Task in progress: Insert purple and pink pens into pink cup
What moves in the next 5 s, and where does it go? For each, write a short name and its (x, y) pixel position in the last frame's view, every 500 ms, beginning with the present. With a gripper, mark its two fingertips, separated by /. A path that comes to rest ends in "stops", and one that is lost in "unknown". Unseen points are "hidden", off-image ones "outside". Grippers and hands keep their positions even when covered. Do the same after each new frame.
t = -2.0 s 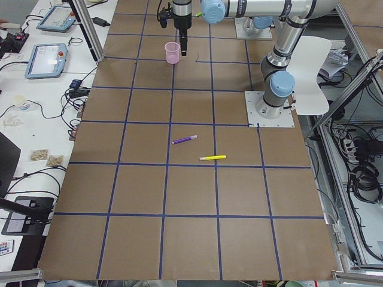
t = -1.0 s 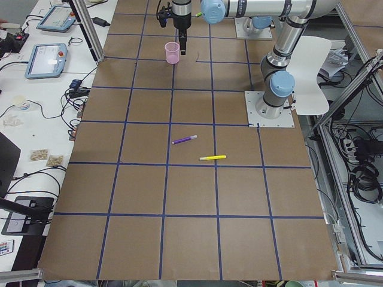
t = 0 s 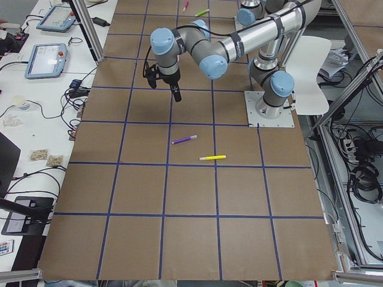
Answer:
purple pen: (184, 139) (184, 139) (184, 139) (184, 139) (184, 139) (184, 139) (184, 139) (183, 138) (179, 132) (175, 114) (171, 97)
robot's left gripper: (179, 101)/(174, 86) (179, 122)/(174, 107) (177, 140)/(173, 125) (177, 146)/(173, 131) (177, 148)/(173, 133) (177, 147)/(174, 135) (177, 146)/(174, 137) (176, 143)/(175, 140) (170, 135)/(169, 132) (161, 109)/(161, 106) (158, 88)/(158, 85)
robot's right gripper: outside outside outside outside (192, 3)/(182, 2) (192, 5)/(182, 4) (191, 5)/(181, 5) (189, 7)/(183, 6) (188, 8)/(185, 7) (187, 6)/(184, 6) outside

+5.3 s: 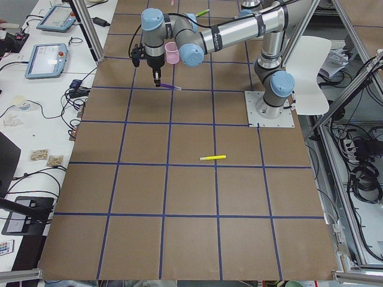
purple pen: (169, 86) (168, 87) (168, 87) (167, 87) (167, 87) (166, 83) (163, 73) (164, 61) (166, 49) (168, 41) (168, 44)
robot's left gripper: (158, 87)/(158, 84) (158, 87)/(157, 85) (157, 87)/(157, 85) (157, 88)/(157, 85) (157, 87)/(157, 85) (157, 87)/(157, 84) (154, 76)/(154, 74) (154, 55)/(153, 53) (160, 45)/(159, 43) stops
robot's right gripper: outside (175, 7)/(171, 7) (175, 21)/(171, 20) (175, 33)/(171, 32) (174, 36)/(171, 35) (178, 37)/(168, 34) (177, 21)/(163, 17) (183, 2)/outside outside outside outside

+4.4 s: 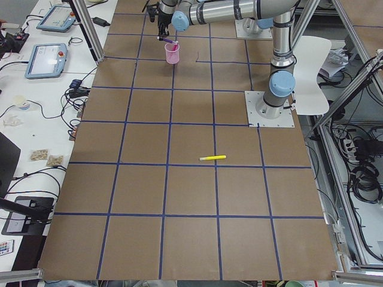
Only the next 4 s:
purple pen: (168, 41) (168, 43) (169, 46) (170, 50) (171, 52) stops
robot's left gripper: (161, 42)/(160, 40) (160, 42)/(159, 40) (163, 46)/(162, 44) (165, 48)/(164, 46) (165, 48)/(163, 40) (164, 47)/(160, 36) (160, 52)/(159, 40) (167, 59)/(168, 47) (180, 59)/(181, 46)

